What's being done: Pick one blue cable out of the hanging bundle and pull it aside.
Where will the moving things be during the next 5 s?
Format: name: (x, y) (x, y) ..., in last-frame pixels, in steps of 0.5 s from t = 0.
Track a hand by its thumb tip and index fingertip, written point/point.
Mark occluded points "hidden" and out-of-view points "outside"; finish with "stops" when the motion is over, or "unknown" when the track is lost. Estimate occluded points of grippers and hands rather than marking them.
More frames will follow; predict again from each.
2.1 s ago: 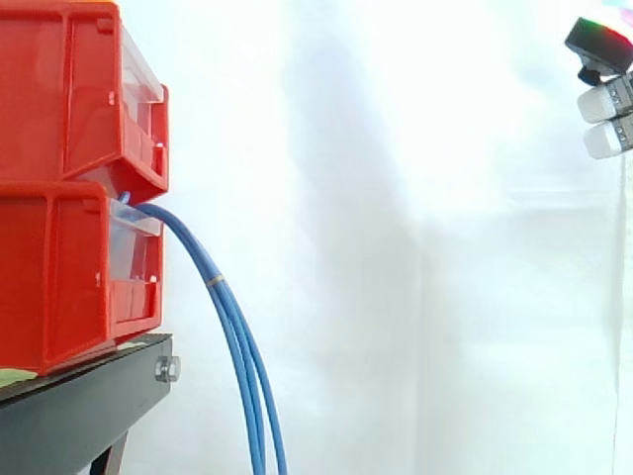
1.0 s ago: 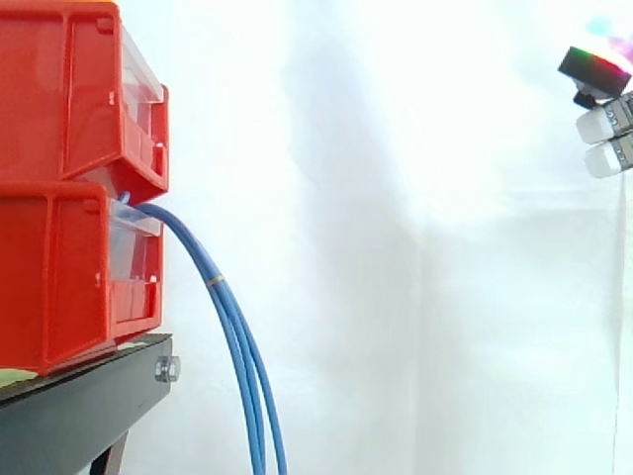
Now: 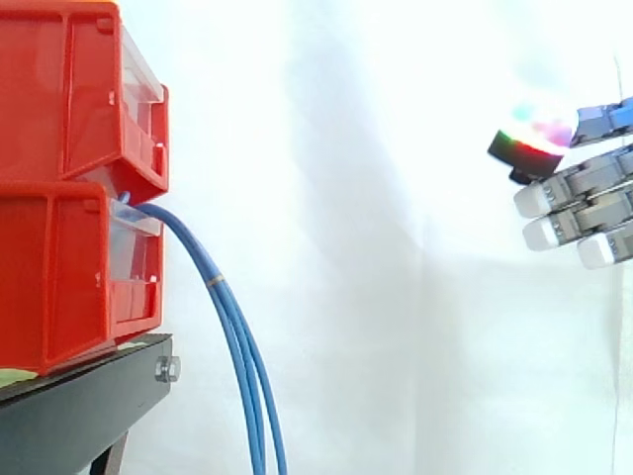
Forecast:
five-fingered robot hand: (631, 25)/(532, 125) (585, 116)/(484, 220) (528, 204)/(419, 301) (429, 294)/(328, 386) (379, 325)/(269, 415) (344, 339)/(220, 431) (307, 317)/(177, 411) (284, 263)/(161, 360) (285, 257)/(169, 350) (287, 265)/(181, 355) (288, 262)/(189, 354)

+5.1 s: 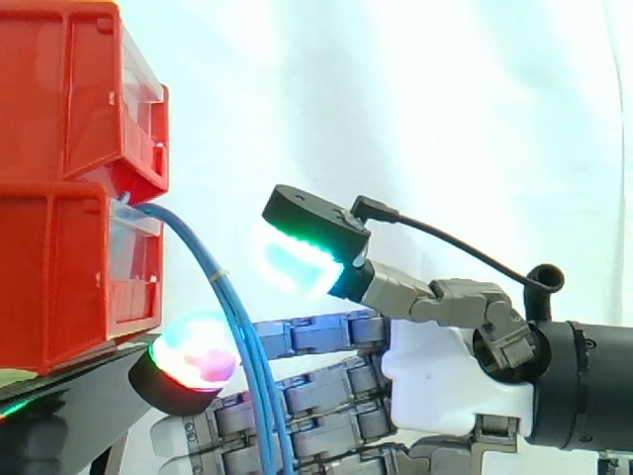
blue cable: (246, 315) (269, 302) (292, 289) (309, 278) (305, 270) (302, 262) (302, 257) (309, 257) (316, 256) (329, 261) (336, 260)
blue cable: (240, 317) (264, 304) (287, 291) (305, 279) (302, 272) (299, 264) (300, 259) (307, 259) (314, 258) (326, 262) (332, 263)
blue cable with yellow tie: (231, 319) (257, 306) (282, 293) (301, 280) (299, 272) (297, 264) (299, 259) (308, 259) (318, 258) (329, 262) (335, 262)
five-fingered robot hand: (288, 260)/(191, 353) (292, 240)/(211, 328) (296, 221)/(230, 303) (297, 203)/(245, 280) (287, 193)/(239, 265) (276, 184)/(233, 250) (272, 171)/(231, 238) (278, 152)/(236, 233) (285, 134)/(240, 228) (279, 161)/(250, 226) (296, 192)/(254, 226)

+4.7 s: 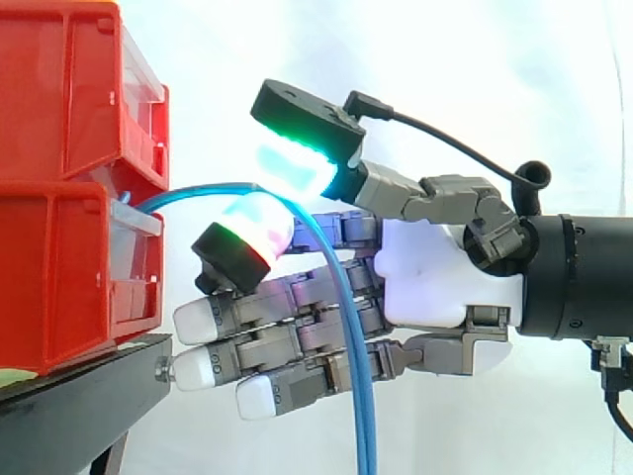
blue cable: (331, 261) (339, 259) (339, 260) (338, 261) (337, 262) (337, 263) (343, 262) (340, 262) (342, 268) (347, 259) (350, 252)
blue cable: (329, 262) (334, 263) (334, 263) (334, 263) (333, 263) (331, 264) (332, 264) (334, 264) (335, 273) (337, 265) (341, 258)
blue cable with yellow tie: (331, 262) (338, 262) (338, 263) (337, 263) (336, 263) (335, 264) (338, 264) (338, 264) (342, 270) (343, 263) (262, 287)
five-fingered robot hand: (281, 163)/(253, 226) (307, 212)/(255, 226) (299, 198)/(258, 227) (292, 183)/(260, 228) (285, 172)/(262, 231) (283, 172)/(264, 236) (279, 178)/(265, 235) (290, 179)/(272, 237) (290, 203)/(283, 260) (292, 191)/(281, 244) (305, 190)/(280, 228)

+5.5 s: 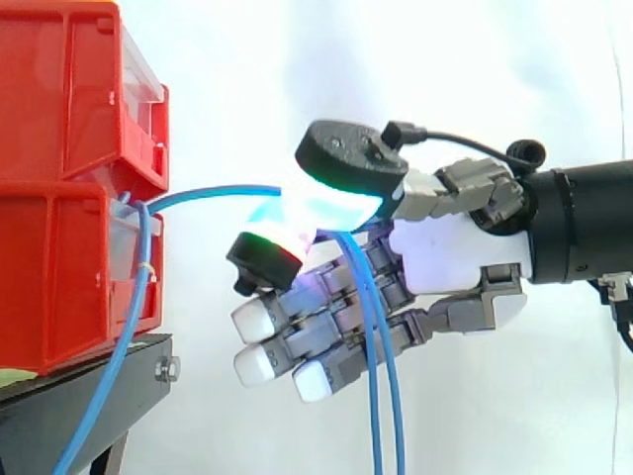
blue cable: (352, 249) (369, 219) (363, 216) (359, 244) (364, 252) (370, 243) (377, 231) (382, 224) (387, 218) (391, 213) (390, 211)
blue cable: (348, 254) (365, 222) (363, 218) (357, 246) (361, 256) (369, 244) (379, 230) (385, 223) (392, 217) (396, 212) (395, 211)
blue cable with yellow tie: (128, 333) (153, 331) (159, 331) stops
five-fingered robot hand: (324, 204)/(281, 220) (307, 119)/(280, 187) (306, 130)/(282, 187) (322, 159)/(292, 226) (316, 186)/(299, 239) (321, 163)/(302, 228) (330, 129)/(304, 212) (330, 118)/(308, 205) (330, 107)/(311, 199) (332, 103)/(315, 194) (338, 122)/(317, 191)

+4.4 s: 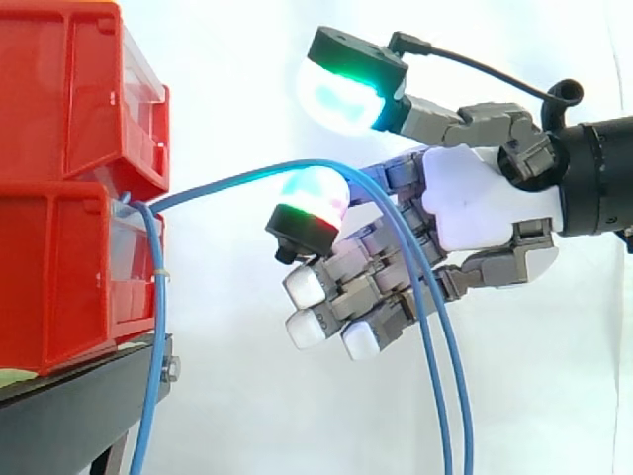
blue cable: (397, 212) (395, 211) (393, 211) (394, 208) (395, 209) (395, 209) (395, 209) (394, 213) (392, 216) (290, 273) (242, 305)
five-fingered robot hand: (330, 99)/(315, 194) (337, 118)/(317, 192) (343, 138)/(319, 190) (337, 121)/(319, 187) (331, 124)/(321, 189) (336, 130)/(323, 189) (340, 125)/(324, 188) (339, 132)/(324, 190) (338, 140)/(324, 192) (339, 120)/(320, 194) (328, 119)/(319, 189)

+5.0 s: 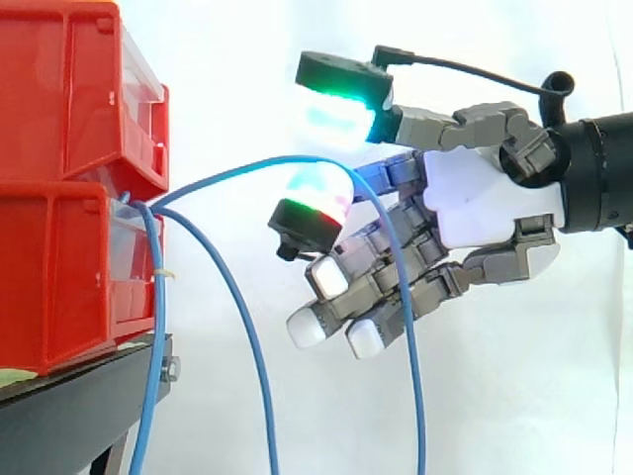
blue cable: (381, 210) (390, 211) (389, 212) (384, 213) (385, 214) (380, 210) (372, 216) (366, 217) (365, 216) (369, 213) (370, 216)
five-fingered robot hand: (328, 119)/(319, 189) (325, 134)/(319, 182) (329, 134)/(320, 186) (322, 136)/(319, 192) (330, 142)/(318, 194) (334, 125)/(315, 191) (327, 145)/(311, 193) (323, 149)/(304, 198) (322, 147)/(298, 197) (324, 141)/(295, 191) (328, 145)/(299, 196)

